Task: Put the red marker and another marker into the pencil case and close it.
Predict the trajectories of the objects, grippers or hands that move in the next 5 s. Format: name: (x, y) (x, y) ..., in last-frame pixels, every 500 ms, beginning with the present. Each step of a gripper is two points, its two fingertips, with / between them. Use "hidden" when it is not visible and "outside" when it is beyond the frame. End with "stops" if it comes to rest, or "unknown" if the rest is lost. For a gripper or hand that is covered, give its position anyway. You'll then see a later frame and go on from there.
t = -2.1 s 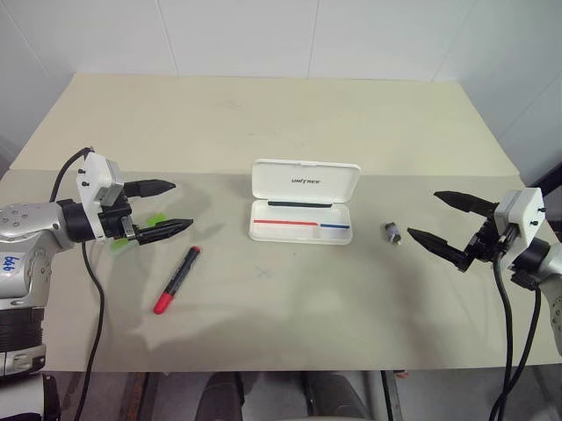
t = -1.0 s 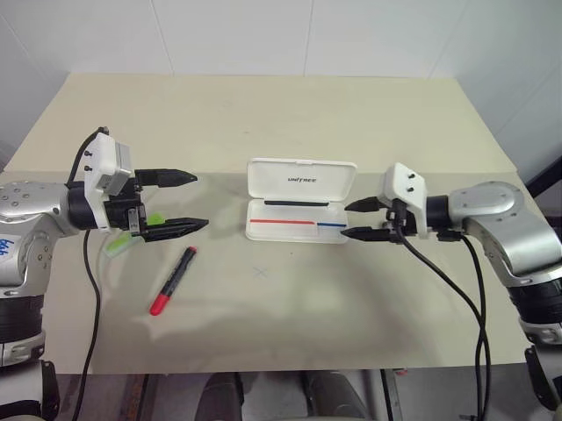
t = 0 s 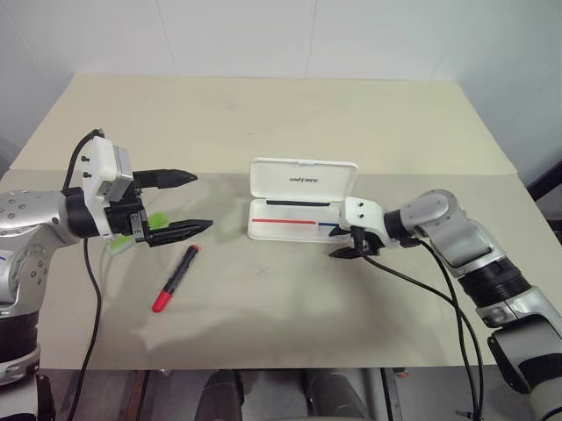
white pencil case: (302, 201) (298, 198) (300, 227) (301, 236) stops
red and black marker: (175, 280) (170, 281) (169, 282) (169, 282) (169, 282) (169, 282) (169, 282) (169, 282) (169, 282) (177, 270) (187, 256)
left gripper: (198, 178)/(213, 222) (197, 176)/(213, 220) (203, 176)/(218, 220) (206, 178)/(220, 221) (206, 177)/(220, 221) (196, 182)/(210, 225) (173, 205)/(191, 243) (157, 243)/(182, 274) (162, 262)/(192, 289) (177, 255)/(199, 276) (189, 244)/(201, 260)
right gripper: (328, 234)/(328, 255) (324, 236)/(323, 246) (334, 265)/(333, 272) (332, 273)/(332, 281) (329, 265)/(329, 275) (330, 243)/(332, 264) (329, 210)/(329, 249) (314, 185)/(312, 235) (308, 181)/(304, 234) (313, 179)/(306, 232) (318, 175)/(310, 228)

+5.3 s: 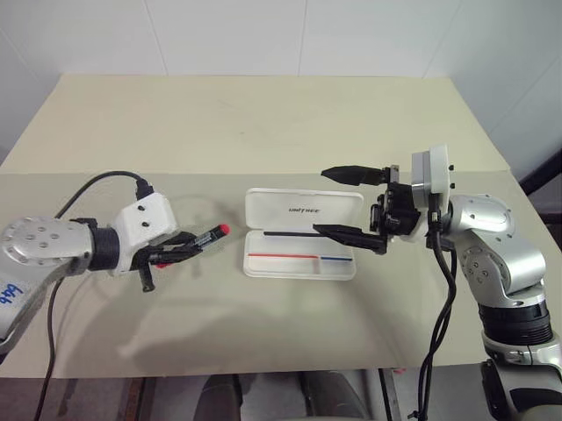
red and black marker: (192, 247) (237, 247) (277, 241) (292, 239) (296, 248) stops
green highlighter: hidden hidden hidden (140, 232) (140, 232) (140, 232) (140, 232) (140, 232) (140, 232) (145, 232) (175, 227)
left gripper: (197, 237)/(203, 250) (244, 240)/(246, 254) (283, 234)/(283, 248) (299, 232)/(299, 244) (293, 219)/(295, 246) (265, 197)/(266, 239) (154, 206)/(166, 244) (118, 213)/(132, 246) (119, 220)/(133, 251) (128, 227)/(137, 248) (161, 224)/(164, 239)
right gripper: (321, 173)/(312, 226) (361, 177)/(349, 228) (384, 194)/(367, 243) (388, 196)/(368, 246) (378, 190)/(359, 240) (350, 179)/(336, 232) (317, 164)/(310, 226) (306, 168)/(301, 231) (317, 171)/(312, 235) (321, 171)/(315, 234) (335, 183)/(328, 241)

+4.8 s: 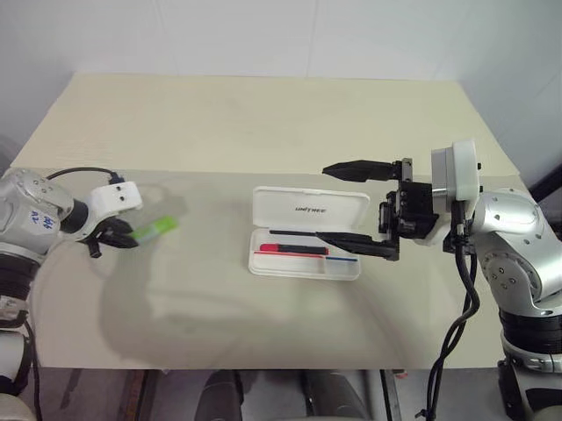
green highlighter: (148, 232) (213, 231) (268, 241) (292, 252) (289, 257) (288, 262) stops
small gray eraser: hidden hidden (393, 232) (393, 232) (393, 232) (393, 232) (393, 232) (393, 232) (395, 232) (411, 227) (399, 234)
left gripper: (133, 231)/(140, 244) (200, 227)/(202, 243) (257, 235)/(255, 253) (281, 245)/(278, 261) (283, 245)/(279, 265) (287, 228)/(279, 260) (281, 191)/(271, 239) (259, 173)/(256, 222) (246, 166)/(247, 218) (247, 164)/(249, 216) (252, 178)/(252, 228)
right gripper: (321, 171)/(315, 233) (362, 197)/(351, 250) (389, 214)/(373, 262) (390, 218)/(371, 266) (390, 216)/(368, 263) (404, 213)/(379, 252) (438, 211)/(406, 232) (411, 219)/(380, 236) (396, 220)/(379, 229) (405, 217)/(396, 222) (390, 225)/(385, 231)

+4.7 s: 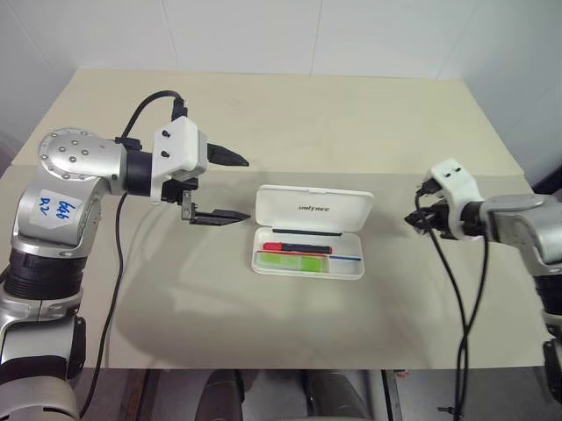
white pencil case: (308, 232) (308, 232) (308, 232) (308, 232) (308, 232) (308, 232) (308, 232) (308, 232) (309, 233) (312, 238) (313, 248)
small gray eraser: (419, 225) (386, 240) (354, 255) (335, 259) (340, 261) (342, 262) (342, 262) stops
left gripper: (249, 164)/(251, 216) (253, 187)/(253, 237) (257, 210)/(255, 257) (256, 219)/(254, 266) (255, 217)/(254, 265) (253, 212)/(252, 259) (247, 204)/(247, 243) (236, 196)/(236, 221) (236, 195)/(236, 203) (263, 193)/(263, 198) (283, 218)/(282, 221)
right gripper: (411, 215)/(404, 219) (377, 232)/(373, 239) (342, 250)/(342, 259) (322, 254)/(323, 264) (325, 254)/(325, 268) (317, 216)/(313, 253) (338, 193)/(332, 239) (375, 185)/(363, 231) (396, 179)/(381, 225) (395, 176)/(378, 222) (392, 174)/(374, 220)

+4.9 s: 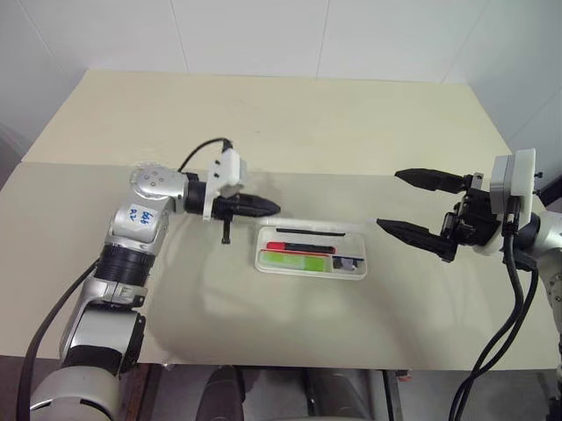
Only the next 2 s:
left gripper: (280, 208)/(280, 210) (292, 261)/(292, 264) (286, 239)/(285, 243) (218, 185)/(227, 222) (206, 173)/(221, 215)
right gripper: (394, 174)/(376, 220) (385, 175)/(366, 221) (377, 178)/(358, 225) (385, 168)/(368, 214) (396, 187)/(381, 232)

